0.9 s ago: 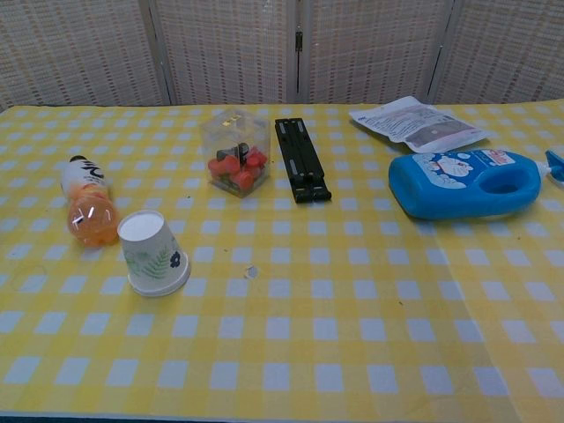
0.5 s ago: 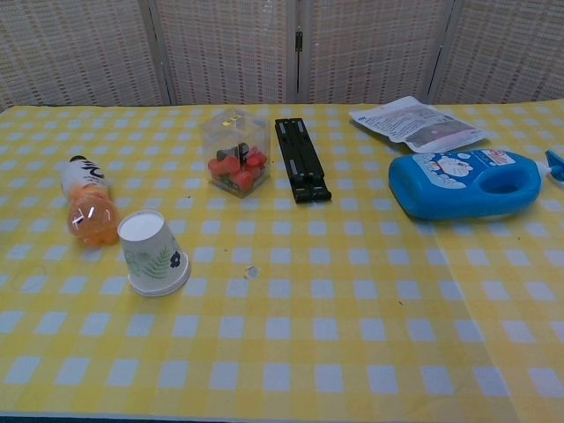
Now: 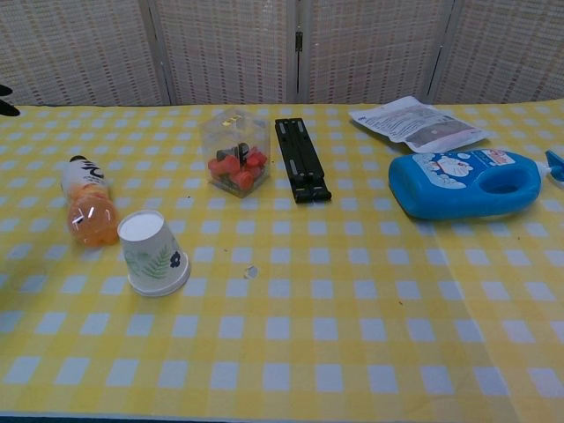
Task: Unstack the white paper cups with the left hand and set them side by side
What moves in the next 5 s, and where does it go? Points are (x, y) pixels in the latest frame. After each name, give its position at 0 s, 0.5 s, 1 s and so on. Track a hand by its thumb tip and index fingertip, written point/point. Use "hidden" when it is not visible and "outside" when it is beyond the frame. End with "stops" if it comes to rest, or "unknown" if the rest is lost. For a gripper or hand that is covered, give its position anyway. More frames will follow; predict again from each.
white paper cup with green fern print: (152, 251) (152, 251) (152, 251) (152, 251) (152, 251) (152, 251) (152, 251) (153, 248) (149, 224) (148, 216) (151, 225)
white paper cup with blue flower print: (154, 256) (154, 256) (154, 256) (154, 256) (154, 256) (154, 256) (154, 256) (155, 253) (152, 230) (152, 223) (162, 247)
left robot hand: (0, 198)/(19, 114) (55, 241)/(129, 170) (105, 241)/(164, 191) (118, 246)/(170, 204) (118, 247)/(166, 209) (121, 246)/(166, 212) (124, 244)/(167, 215) (125, 240)/(167, 212) (118, 216)/(162, 186) (118, 207)/(162, 177) (120, 214)/(163, 185)

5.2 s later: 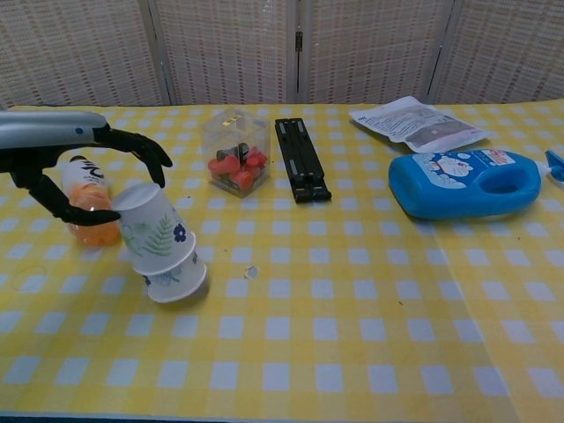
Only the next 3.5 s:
white paper cup with green fern print: (152, 227) (144, 204) (94, 191) (91, 223) (107, 243) (119, 251) stops
white paper cup with blue flower print: (167, 261) (166, 252) (167, 254) (167, 255) (169, 255) (176, 255) stops
left robot hand: (120, 216)/(162, 186) (112, 196)/(152, 165) (58, 182)/(104, 151) (59, 216)/(103, 185) (81, 238)/(121, 208) (94, 246)/(134, 216) (76, 209)/(119, 164) outside

